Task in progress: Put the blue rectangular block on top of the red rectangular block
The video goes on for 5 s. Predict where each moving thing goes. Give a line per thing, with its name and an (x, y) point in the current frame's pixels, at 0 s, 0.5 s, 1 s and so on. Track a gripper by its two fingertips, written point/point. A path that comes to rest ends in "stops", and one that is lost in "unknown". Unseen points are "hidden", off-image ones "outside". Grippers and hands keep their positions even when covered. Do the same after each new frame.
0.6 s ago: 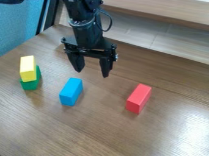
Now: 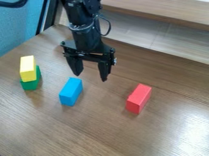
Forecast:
blue rectangular block: (71, 92) (71, 92) (71, 92) (71, 92) (70, 91) (73, 90) (92, 88) (111, 86) (130, 83) (136, 89) (138, 92)
black robot gripper: (77, 75)/(104, 81) (68, 81)/(94, 86) (59, 87)/(84, 91) (52, 92)/(76, 95) (57, 95)/(77, 97) (64, 96)/(81, 98) (82, 93)/(99, 97) (101, 89)/(117, 95) (119, 86)/(136, 93) (124, 89)/(142, 97) (124, 89)/(148, 99)

